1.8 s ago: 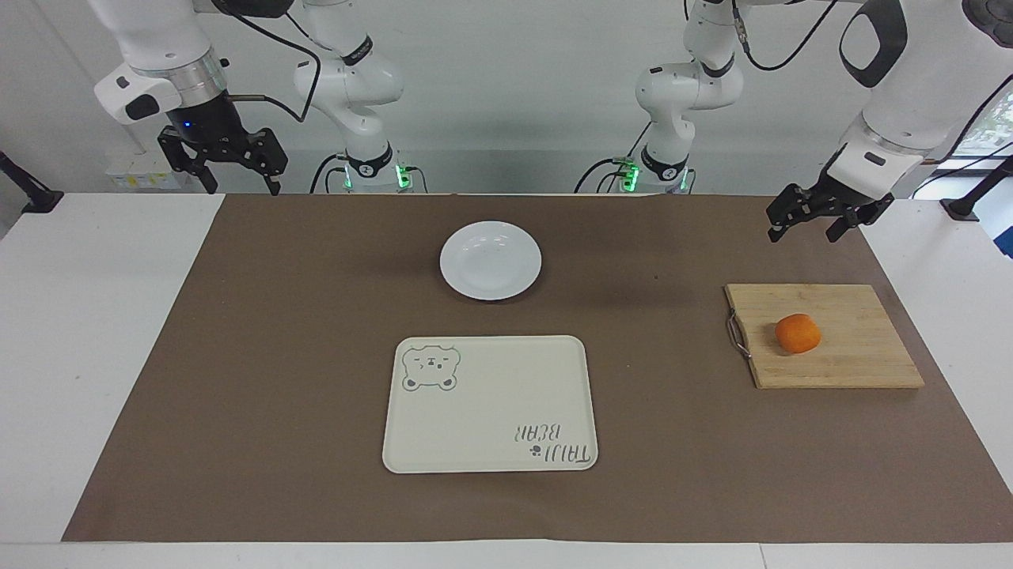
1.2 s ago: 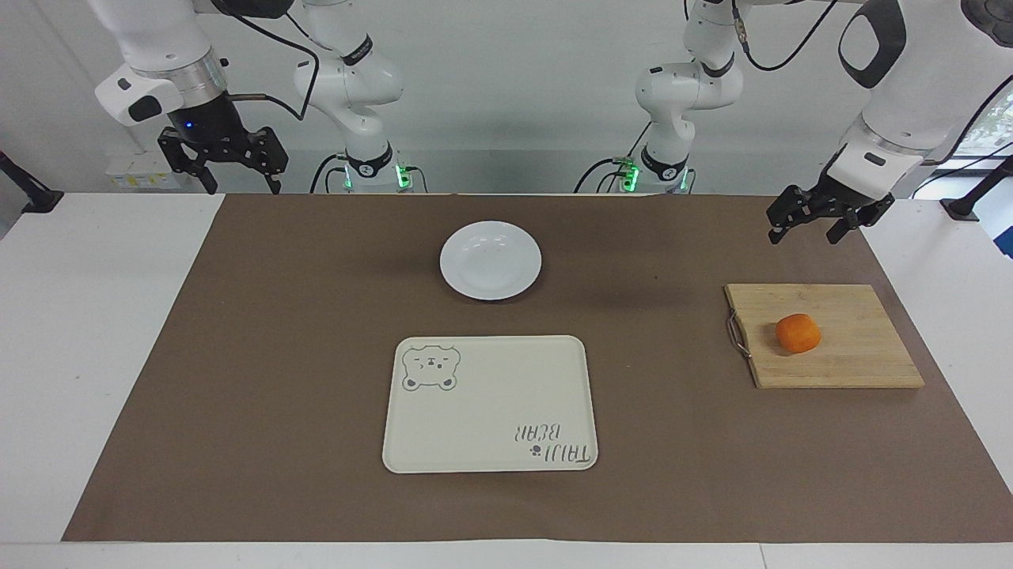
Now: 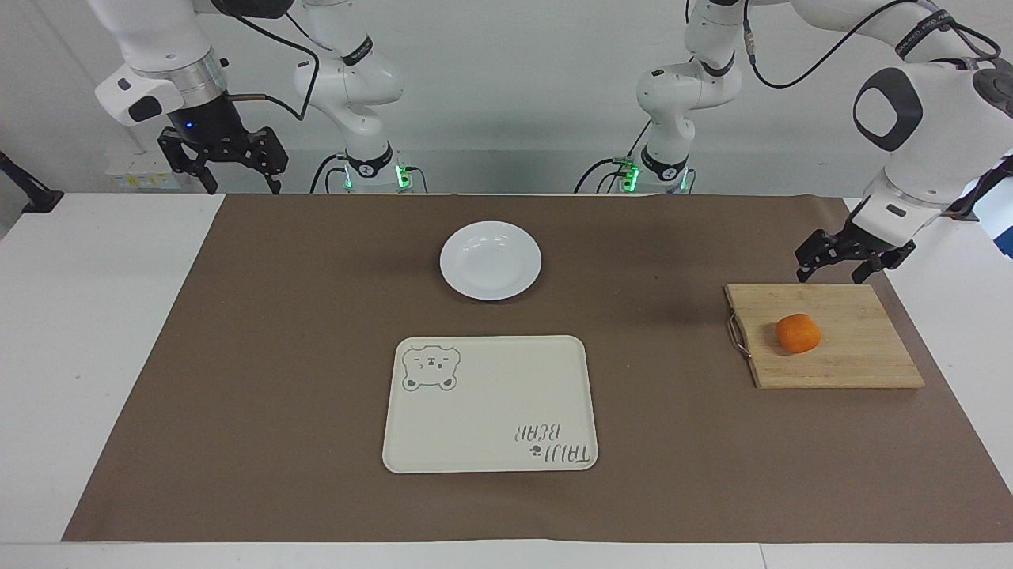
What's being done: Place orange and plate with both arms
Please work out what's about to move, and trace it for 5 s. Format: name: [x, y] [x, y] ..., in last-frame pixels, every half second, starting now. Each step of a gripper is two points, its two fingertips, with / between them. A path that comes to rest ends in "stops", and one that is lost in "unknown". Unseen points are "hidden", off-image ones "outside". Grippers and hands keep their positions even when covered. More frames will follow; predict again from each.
orange: [798, 333] [798, 333] [798, 333] [798, 333] [798, 333] [800, 333] [809, 326] [828, 296] [820, 256] [749, 250] [669, 243]
robot's left gripper: [804, 278]/[855, 280] [806, 298]/[854, 298] [799, 321]/[844, 321] [782, 333]/[824, 332] [773, 338]/[814, 337] [775, 341]/[810, 340] [784, 332]/[820, 332] [799, 301]/[839, 301] [789, 261]/[831, 260] [719, 254]/[763, 255] [639, 248]/[683, 250]

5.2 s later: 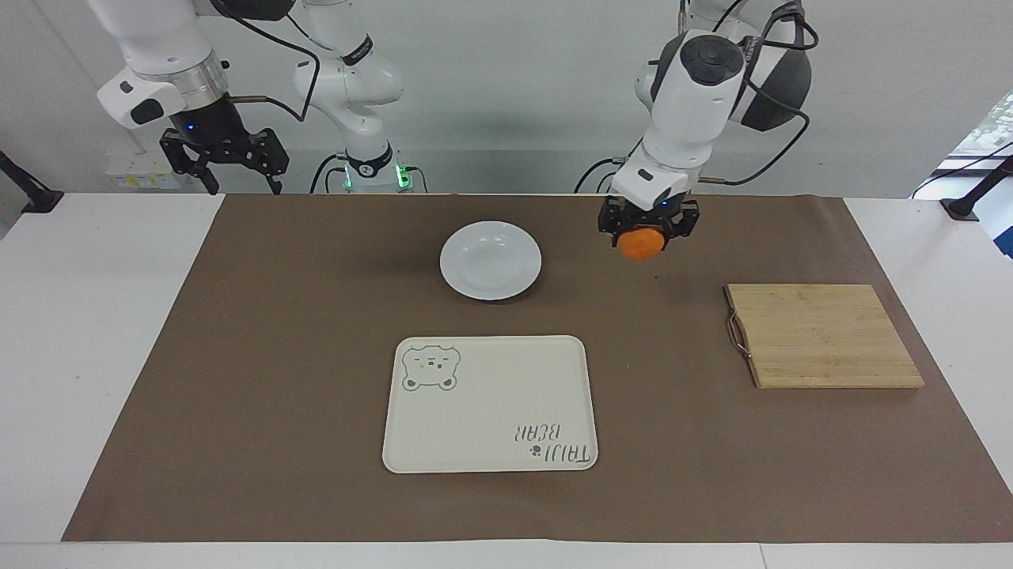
orange: [641, 240] [554, 236] [520, 248] [500, 254] stops
robot's left gripper: [613, 244]/[656, 246] [534, 240]/[573, 242] [499, 252]/[534, 255] [481, 260]/[515, 262] [472, 264]/[511, 265] [503, 257]/[546, 256] [584, 261]/[632, 259] [657, 269]/[708, 267] [745, 269]/[798, 268] [777, 249]/[830, 247] [777, 227]/[830, 226]
robot's right gripper: [217, 190]/[275, 190] [217, 190]/[276, 190] [218, 190]/[276, 190] [218, 190]/[276, 190] [218, 190]/[276, 190] [222, 191]/[280, 190] [276, 209]/[326, 200] [341, 235]/[378, 213] [364, 244]/[392, 220] [386, 251]/[408, 226] [405, 262]/[422, 235]

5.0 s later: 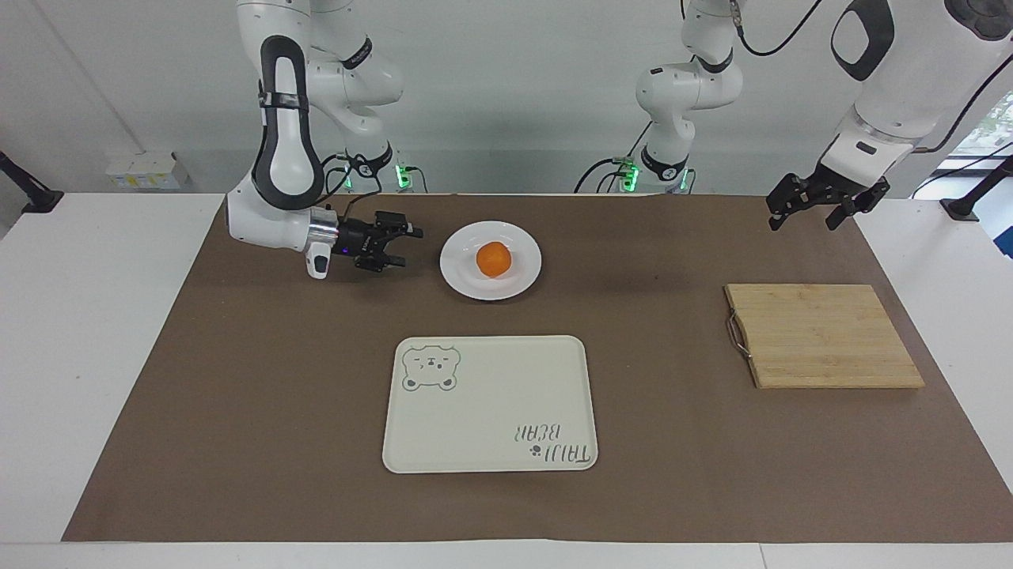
orange: [494, 259] [494, 259] [494, 259] [494, 259] [494, 259] [498, 258] [514, 249] [496, 237] [503, 234] [511, 241] [515, 283]
white plate: [491, 259] [491, 259] [491, 259] [491, 259] [491, 259] [492, 259] [496, 256] [500, 257] [506, 255] [511, 264] [513, 309]
robot's right gripper: [406, 262]/[422, 235] [426, 264]/[442, 239] [433, 263]/[450, 240] [442, 263]/[460, 241] [446, 264]/[464, 243] [456, 260]/[465, 250] [460, 256]/[461, 255] [466, 255]/[467, 254] [470, 253]/[471, 253] [474, 260]/[475, 259] [473, 296]/[474, 295]

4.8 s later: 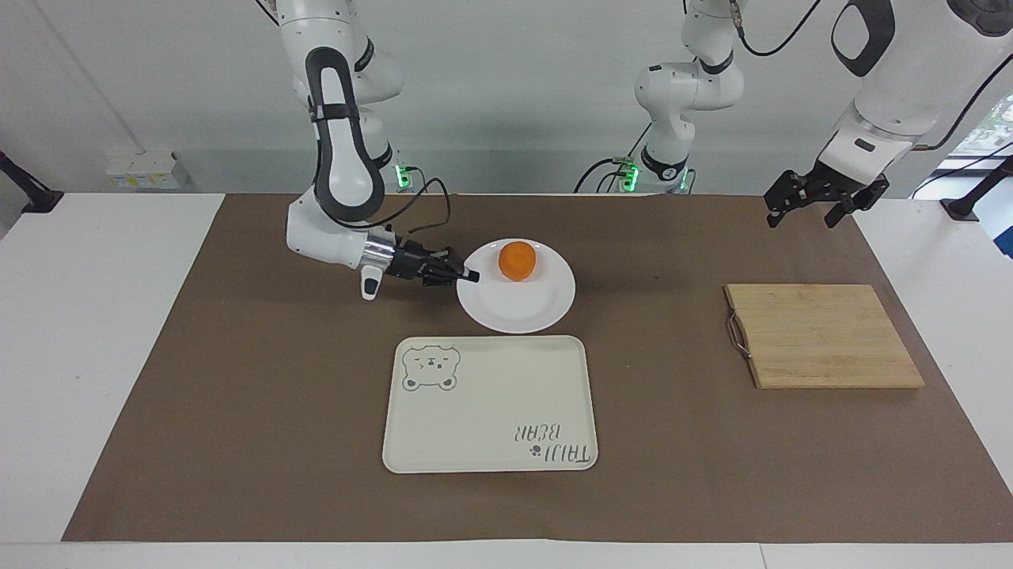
orange: [516, 261] [512, 315] [511, 365] [508, 370] [505, 371] stops
white plate: [516, 286] [508, 343] [503, 395] [500, 399] [498, 399] stops
robot's right gripper: [476, 279]/[477, 278] [462, 323]/[463, 322] [463, 377]/[464, 376] [458, 385]/[459, 385] [460, 380]/[461, 380] [453, 377]/[460, 375] [422, 374]/[448, 365] [378, 364]/[414, 356] [318, 333]/[363, 328] [254, 280]/[304, 278] [238, 227]/[292, 225]

